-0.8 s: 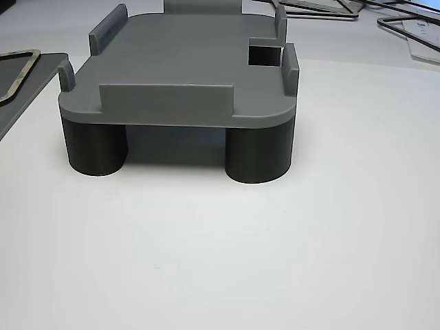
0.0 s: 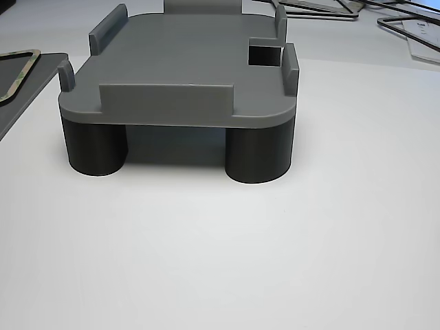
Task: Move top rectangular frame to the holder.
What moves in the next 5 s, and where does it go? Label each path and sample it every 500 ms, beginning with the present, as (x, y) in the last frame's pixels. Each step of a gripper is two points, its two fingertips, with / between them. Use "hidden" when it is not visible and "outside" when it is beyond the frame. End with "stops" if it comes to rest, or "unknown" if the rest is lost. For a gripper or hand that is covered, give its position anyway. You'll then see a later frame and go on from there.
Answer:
black rectangular frame with beige tape: (10, 74) (10, 74) (10, 74) (10, 74) (10, 74) (10, 74) (10, 74) hidden hidden hidden (125, 3)

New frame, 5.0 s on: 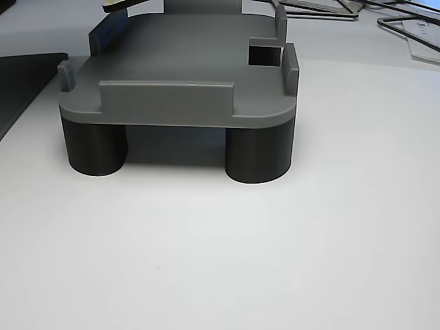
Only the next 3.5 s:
black rectangular frame with beige tape: (125, 3) (159, 13) (194, 24) (190, 39) (187, 51) stops
black robot gripper: outside outside (85, 51)/(102, 47) (69, 54)/(109, 50) (56, 56)/(115, 52) outside outside outside

